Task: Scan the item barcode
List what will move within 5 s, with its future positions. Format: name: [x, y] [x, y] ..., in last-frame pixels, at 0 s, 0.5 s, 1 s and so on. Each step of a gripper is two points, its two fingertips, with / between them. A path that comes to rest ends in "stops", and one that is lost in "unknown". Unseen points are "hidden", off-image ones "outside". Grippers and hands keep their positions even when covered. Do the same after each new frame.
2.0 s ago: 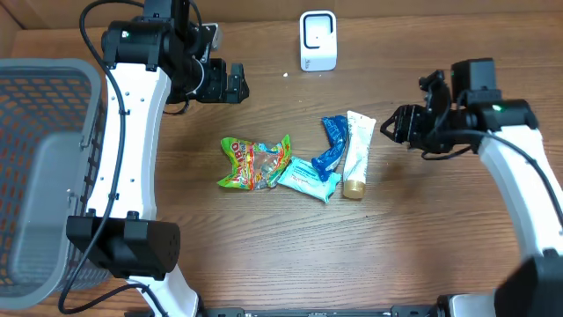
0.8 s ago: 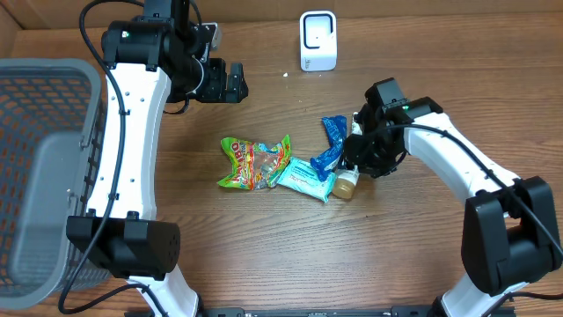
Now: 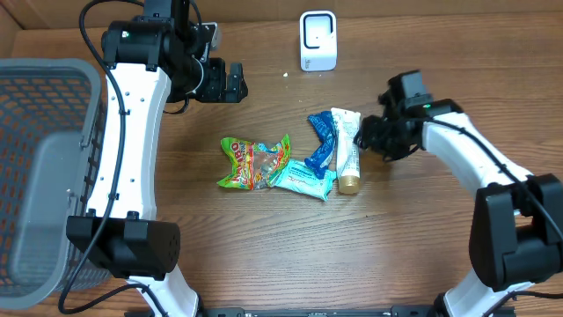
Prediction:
white tube with gold cap: [347, 151] [343, 151] [340, 151] [346, 152] [360, 156] [375, 160] [376, 161] [372, 161] [369, 161] [372, 161] [377, 160]
robot's right gripper: [353, 143]/[372, 148] [339, 140]/[354, 142] [339, 140]/[354, 142] [337, 146]/[348, 147] [371, 152]/[374, 153] [379, 149]/[401, 154] [393, 171]/[413, 175] [380, 186]/[397, 189] [360, 178]/[377, 181] [359, 133]/[379, 135] [353, 92]/[375, 96]

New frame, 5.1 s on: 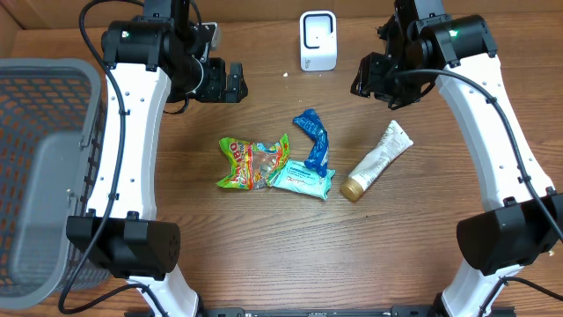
white tube with gold cap: [378, 160] [376, 160] [376, 160] [376, 160] [376, 160] [376, 160] [376, 160] [382, 175] stops
robot's right gripper: [353, 93]/[375, 97] [355, 93]/[377, 98] [405, 66]/[426, 72] [403, 65]/[419, 69] [393, 76]/[407, 79] [379, 93]/[397, 96] [377, 130]/[394, 132] [391, 154]/[397, 155] [390, 148]/[414, 151] [383, 195]/[403, 199] [380, 189]/[399, 193]

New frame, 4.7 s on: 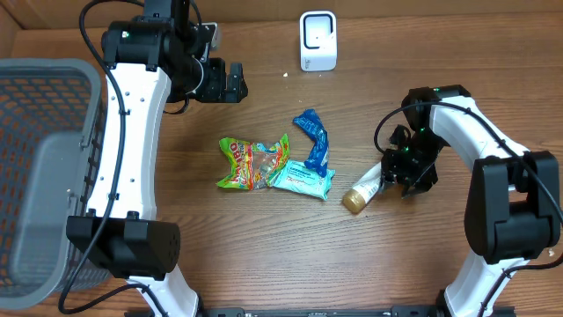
robot's right gripper: [381, 192]/[400, 196] [379, 181]/[399, 184] [379, 178]/[399, 181] [379, 178]/[399, 181] [379, 178]/[399, 181] [378, 168]/[398, 171] stops

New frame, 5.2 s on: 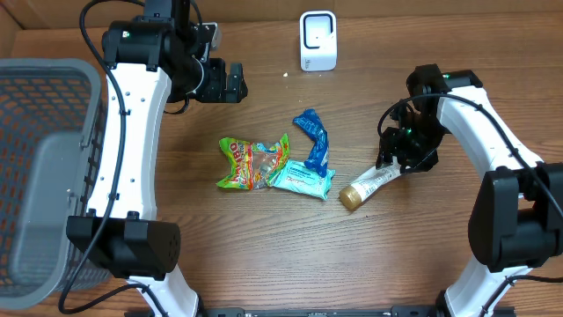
white tube with gold cap: [381, 178] [381, 178] [380, 177] [372, 178] [365, 158] [367, 142] [369, 135] [371, 148] [376, 176] stops
blue snack wrapper: [314, 141] [314, 141] [314, 141] [314, 141] [310, 131] stops
teal wipes packet: [302, 180] [302, 180] [302, 180] [302, 180] [294, 172] stops
green candy bag: [253, 164] [253, 164] [253, 164] [253, 164] [242, 160] stops
robot's right gripper: [378, 169]/[399, 172] [378, 147]/[397, 150] [379, 182]/[397, 186] [359, 212]/[376, 214] [349, 172]/[363, 177] [368, 141]/[384, 149] [379, 100]/[403, 106] [377, 128]/[402, 133] [382, 169]/[410, 175] [355, 158]/[386, 157] [327, 192]/[355, 184]

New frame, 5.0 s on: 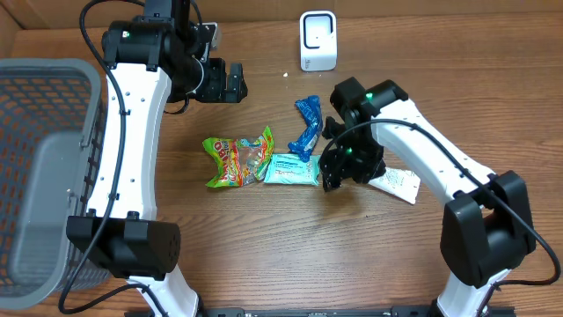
white tube with gold cap: [376, 176] [376, 176] [376, 176] [376, 176] [376, 176] [376, 176] [376, 176] [376, 176] [377, 172] [377, 166] [377, 161]
robot's right gripper: [327, 192]/[355, 184] [322, 173]/[347, 165] [351, 139]/[378, 137] [331, 178]/[357, 169] [332, 196]/[356, 187] [329, 194]/[353, 187] [328, 194]/[353, 186] [324, 190]/[350, 181] [332, 148]/[361, 142] [358, 122]/[389, 127] [368, 148]/[392, 161]

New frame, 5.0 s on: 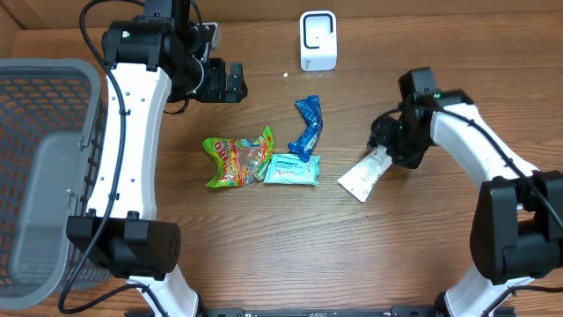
white tube with gold cap: [377, 161] [378, 161] [382, 158] [383, 158] [383, 158] [383, 158] [398, 157] [403, 157] [403, 157] [403, 154] [392, 151]
robot's right gripper: [368, 148]/[392, 161] [375, 151]/[394, 160] [372, 151]/[399, 155] [379, 152]/[403, 157] [385, 145]/[385, 145] [379, 141]/[379, 141] [384, 156]/[384, 156] [396, 123]/[402, 125] [403, 154]/[424, 158] [394, 151]/[415, 152] [391, 153]/[393, 154]

